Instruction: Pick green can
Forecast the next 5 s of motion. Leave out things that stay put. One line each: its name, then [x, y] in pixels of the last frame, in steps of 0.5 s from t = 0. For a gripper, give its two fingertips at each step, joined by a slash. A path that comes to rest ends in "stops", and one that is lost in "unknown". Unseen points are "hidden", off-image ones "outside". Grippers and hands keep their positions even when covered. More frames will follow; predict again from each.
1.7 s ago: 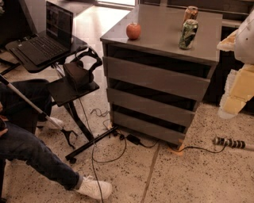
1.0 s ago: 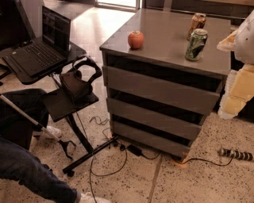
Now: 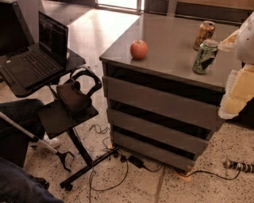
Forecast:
green soda can: [205, 57] [212, 68] [208, 77] [191, 83] [185, 95] [171, 108] [167, 112] stops
robot gripper: [218, 47]/[223, 117] [218, 47]/[223, 117] [218, 47]/[223, 117] [217, 47]/[222, 116] [217, 47]/[222, 116] [217, 47]/[222, 116] [218, 46]/[225, 114] [218, 47]/[228, 114] [214, 57]/[228, 119] [206, 65]/[218, 126] [198, 70]/[207, 129]

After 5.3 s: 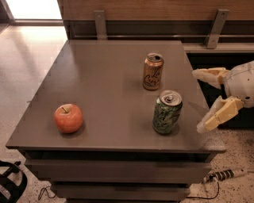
green soda can: [167, 112] [167, 112] [167, 112] [167, 112] [167, 112] [167, 112] [167, 112] [166, 113] [166, 115] [165, 110] [166, 99]
robot gripper: [193, 73]/[199, 130] [190, 79]/[193, 134] [186, 83]/[189, 138] [183, 84]/[183, 140] [177, 83]/[177, 140] [170, 87]/[169, 137] [164, 96]/[161, 124] [163, 98]/[159, 122] [162, 99]/[158, 124] [162, 94]/[157, 120] [162, 83]/[158, 110]

